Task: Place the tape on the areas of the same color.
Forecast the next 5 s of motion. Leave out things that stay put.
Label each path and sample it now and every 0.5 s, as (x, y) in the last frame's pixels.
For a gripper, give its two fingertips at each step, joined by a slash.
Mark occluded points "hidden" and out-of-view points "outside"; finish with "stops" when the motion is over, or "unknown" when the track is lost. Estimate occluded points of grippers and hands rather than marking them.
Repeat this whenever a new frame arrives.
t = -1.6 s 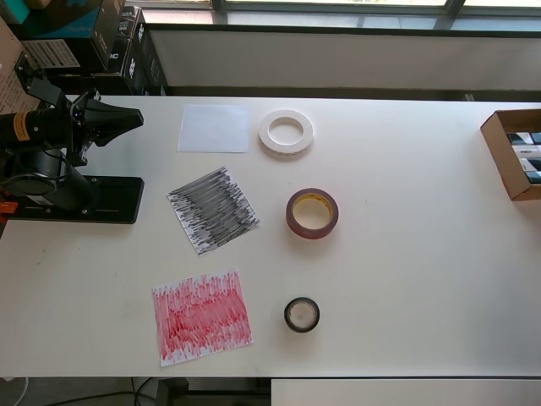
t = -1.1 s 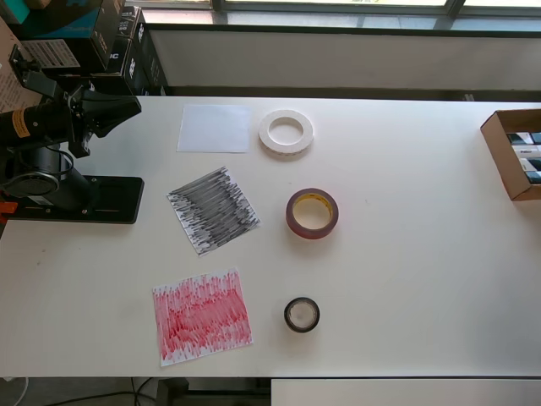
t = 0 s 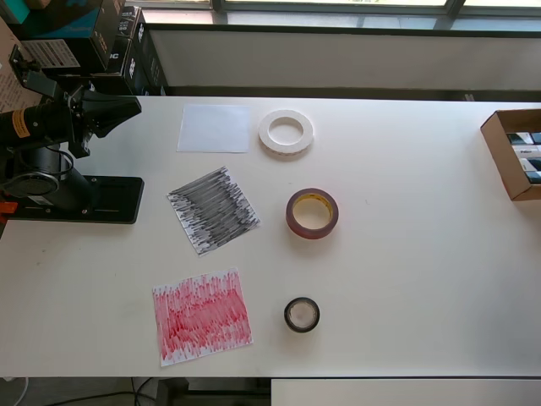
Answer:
robot's right gripper: (138, 106)/(138, 106) (138, 106)/(138, 106) (138, 106)/(138, 106) (138, 106)/(138, 106) (138, 106)/(138, 106) (138, 106)/(138, 106) (138, 106)/(138, 106) (128, 92)/(128, 92) (107, 26)/(107, 26) outside outside

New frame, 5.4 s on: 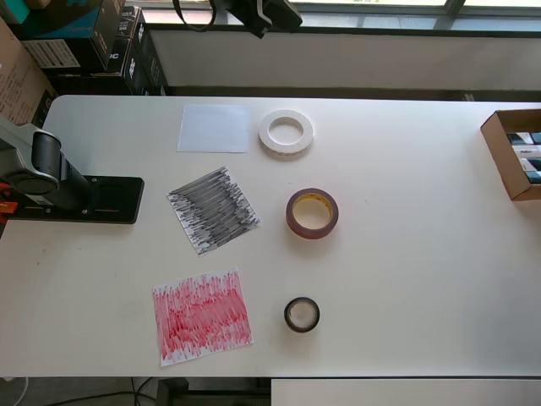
robot's right gripper: (293, 24)/(293, 24) (285, 87)/(285, 87) (286, 118)/(286, 118) (285, 132)/(286, 136) (279, 134)/(281, 142) (277, 138)/(278, 146) (273, 141)/(272, 150) (272, 141)/(271, 151) (279, 142)/(278, 154) (287, 140)/(286, 151) (284, 141)/(283, 153)

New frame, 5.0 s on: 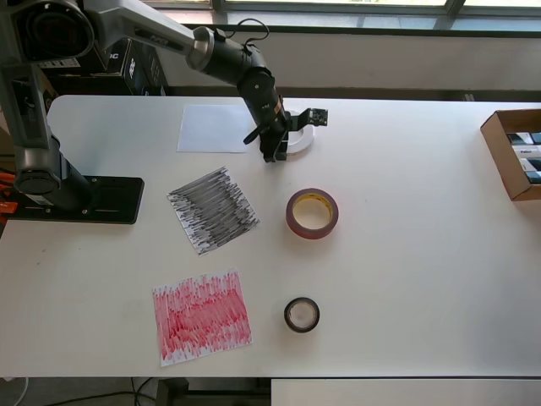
white tape roll: (286, 132) (286, 132) (289, 131) (293, 130) (287, 118) (263, 106) (223, 118) (214, 124) (213, 129) stops
robot's right gripper: (284, 141)/(283, 153) (288, 141)/(287, 153) (287, 144)/(286, 155) (286, 147)/(286, 153) (283, 141)/(283, 147) (258, 106)/(260, 112) (224, 126)/(226, 131) (212, 138)/(215, 143) (221, 136)/(224, 141) (221, 135)/(222, 138) (246, 118)/(248, 124)

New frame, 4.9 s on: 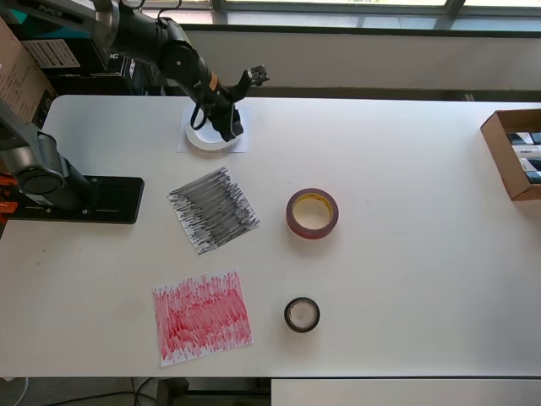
red tape roll: (312, 213) (312, 213) (312, 213) (312, 213) (312, 213) (312, 213) (311, 214) (310, 215) (304, 212) (303, 207) (285, 201)
robot's right gripper: (236, 124)/(238, 130) (287, 132)/(287, 140) (319, 236)/(317, 249) (311, 251)/(308, 263) (307, 211)/(305, 223) (305, 216)/(302, 227) (303, 224)/(300, 235) (298, 225)/(296, 236) (298, 228)/(297, 232) (299, 224)/(298, 229) (290, 204)/(290, 208)

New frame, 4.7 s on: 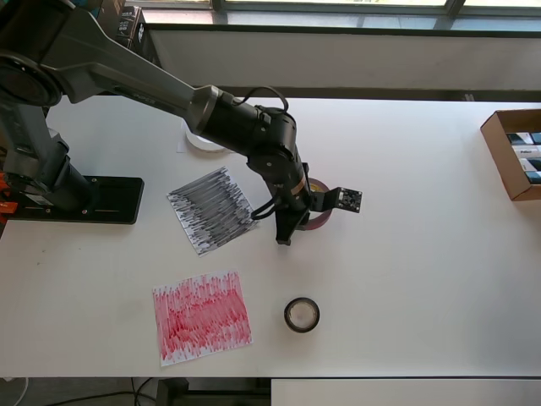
red tape roll: (304, 204) (272, 199) (239, 194) (218, 193) (214, 199) (210, 205) (211, 208) (211, 208) hidden hidden hidden
robot's right gripper: (302, 217)/(301, 222) (278, 192)/(279, 197) (236, 192)/(237, 196) (220, 213)/(221, 217) (212, 219)/(212, 223) (210, 219)/(210, 223) (210, 214)/(210, 227) (226, 193)/(227, 206) (270, 220)/(267, 236) (313, 328)/(307, 347) (308, 313)/(302, 329)

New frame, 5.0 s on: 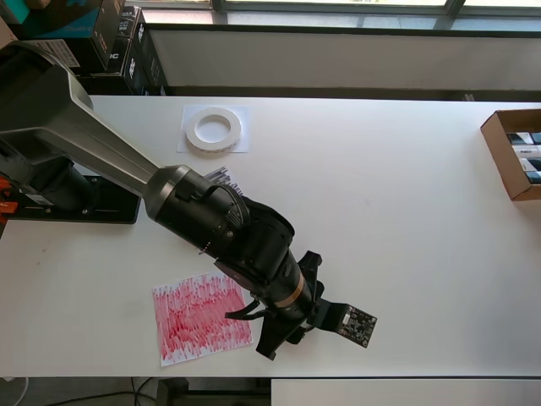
black tape roll: (302, 315) (302, 315) (302, 315) (302, 315) (302, 315) hidden hidden hidden (302, 320) (299, 317) (296, 300)
robot's right gripper: (308, 313)/(302, 329) (286, 305)/(279, 320) (289, 314)/(282, 328) (302, 332)/(295, 347) (302, 334)/(294, 349) (302, 328)/(295, 342) (304, 323)/(297, 338) (301, 323)/(295, 337) (299, 327)/(296, 333) (296, 334)/(294, 337) (304, 319)/(302, 322)

